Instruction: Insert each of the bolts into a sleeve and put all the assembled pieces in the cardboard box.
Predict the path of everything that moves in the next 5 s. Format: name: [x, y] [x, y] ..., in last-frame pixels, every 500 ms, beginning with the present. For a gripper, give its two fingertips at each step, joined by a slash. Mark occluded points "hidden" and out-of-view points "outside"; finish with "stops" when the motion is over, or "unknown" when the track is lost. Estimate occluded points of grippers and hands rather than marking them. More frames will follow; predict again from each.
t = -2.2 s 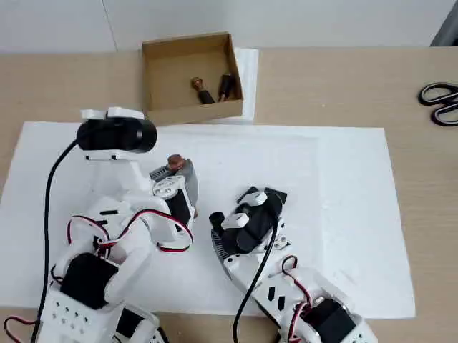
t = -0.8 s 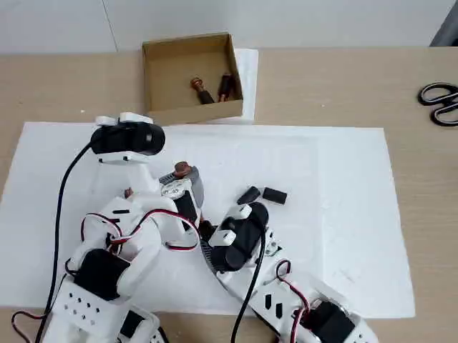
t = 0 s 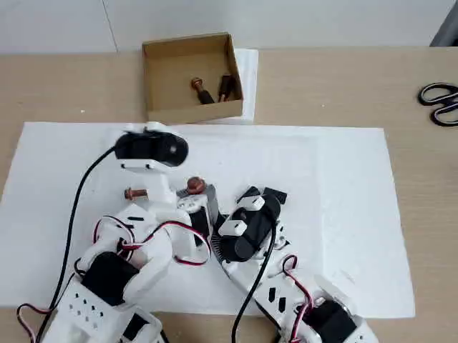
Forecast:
copper bolt: [205, 204] [205, 212] [209, 212] [228, 214] [236, 207] [241, 191] [237, 140] [233, 88] [226, 68] [217, 75] [208, 87]
black sleeve: [220, 222] [217, 225] [219, 223] [230, 217] [236, 208] [241, 191] [237, 140] [233, 88] [226, 67] [217, 75] [207, 87]
left gripper: [192, 190]/[210, 186] [195, 202]/[215, 199] [195, 201]/[222, 200] [193, 196]/[230, 204] [170, 193]/[194, 197] [152, 192]/[165, 192] [151, 199]/[164, 198] [149, 206]/[164, 204] [150, 209]/[164, 207] [150, 211]/[164, 209] [149, 215]/[163, 213]
right gripper: [213, 232]/[228, 221] [212, 234]/[227, 224] [214, 233]/[229, 222] [222, 225]/[238, 215] [228, 214]/[244, 205] [232, 196]/[249, 188] [229, 145]/[245, 138] [227, 94]/[242, 89] [219, 74]/[235, 69] [214, 78]/[233, 72] [210, 83]/[234, 76]

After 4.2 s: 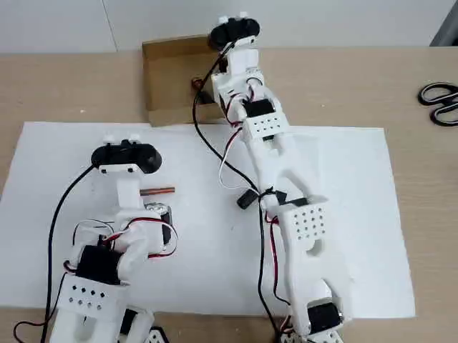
copper bolt: [223, 68] [214, 79] [205, 91] stops
black sleeve: [223, 67] [214, 79] [204, 91] stops
copper bolt with black sleeve: [204, 94] [199, 95] [194, 97] stops
right gripper: [216, 74]/[232, 69] [212, 80]/[233, 73] [209, 85]/[235, 78] [215, 122]/[240, 114] [222, 160]/[247, 152] [231, 190]/[257, 181] [235, 196]/[261, 186] [234, 190]/[262, 181] [235, 199]/[264, 190] [231, 202]/[259, 195] [231, 200]/[254, 196]

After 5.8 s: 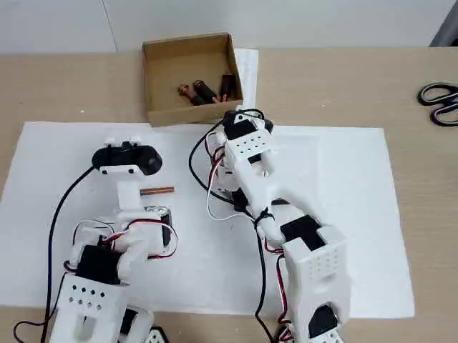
black sleeve: [240, 199] [228, 192] [242, 183] [276, 197] hidden hidden hidden hidden hidden hidden hidden
left gripper: [150, 212]/[164, 209] [151, 199]/[165, 197] [129, 177]/[140, 176] [108, 177]/[117, 172] [106, 190]/[114, 184] [108, 202]/[116, 194] [115, 218]/[123, 209] [116, 229]/[125, 221] [114, 231]/[123, 222] [115, 227]/[128, 201] [118, 222]/[141, 184]
right gripper: [232, 196]/[248, 195] [220, 187]/[237, 186] [234, 177]/[251, 178] [268, 190]/[284, 194] [285, 204]/[301, 209] [291, 209]/[307, 214] [293, 210]/[308, 215] [292, 208]/[308, 213] [295, 206]/[311, 211] stops

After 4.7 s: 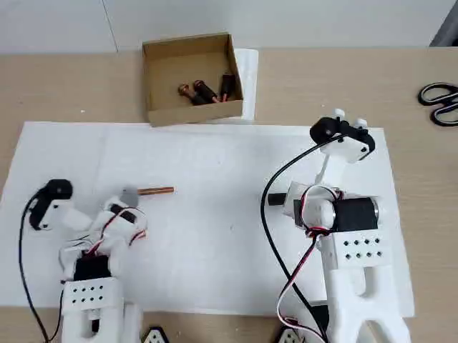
copper bolt: [149, 191] [149, 191] [149, 191] [149, 191] [149, 191] [149, 191] [149, 191] [148, 189] [148, 187] [146, 188] [141, 164]
left gripper: [117, 224]/[132, 188] [119, 220]/[147, 182] [113, 213]/[147, 174] [125, 217]/[153, 182] [134, 222]/[160, 197] [133, 208]/[161, 179] [136, 203]/[160, 177] [134, 202]/[152, 180] [133, 197]/[147, 179] [135, 194]/[146, 180] [132, 167]/[143, 156]

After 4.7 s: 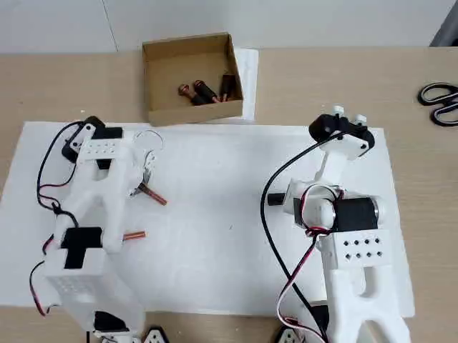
copper bolt: [146, 189] [139, 152] [159, 135] [181, 119] [184, 110] [194, 113] [209, 123] [214, 131] [209, 135] [212, 144] [225, 170]
left gripper: [135, 194]/[145, 181] [131, 153]/[141, 143] [151, 134]/[163, 127] [173, 116]/[187, 112] [176, 107]/[189, 103] [186, 108]/[200, 105] [201, 118]/[215, 115] [206, 125]/[220, 122] [201, 126]/[215, 122] [202, 133]/[218, 130] [214, 156]/[230, 154]
right gripper: [297, 204]/[313, 209] [297, 204]/[313, 209] [270, 211]/[286, 211] [242, 217]/[258, 214] [235, 216]/[252, 210] [234, 212]/[251, 204] stops

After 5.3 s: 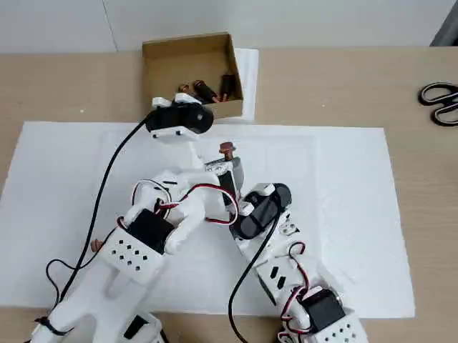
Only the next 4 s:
copper bolt: [232, 174] [236, 182] [246, 200] [246, 212] [248, 211] [258, 206] [273, 200] [281, 168] [272, 114]
black sleeve: [241, 206] [243, 206] [248, 205] [245, 209] [247, 209] [257, 205] [273, 199] [281, 168] [272, 114]
left gripper: [222, 160]/[238, 158] [226, 170]/[242, 169] [235, 196]/[250, 197] [233, 205]/[250, 208] [219, 193]/[246, 200] [193, 178]/[223, 177] [173, 185]/[192, 182] [154, 188]/[167, 183] [145, 192]/[158, 186]
right gripper: [233, 212]/[250, 203] [234, 211]/[251, 203] [240, 210]/[257, 202] [237, 213]/[254, 205] [238, 212]/[256, 204] [247, 206]/[265, 200] [263, 199]/[281, 195] [271, 169]/[289, 165] [263, 119]/[280, 114]

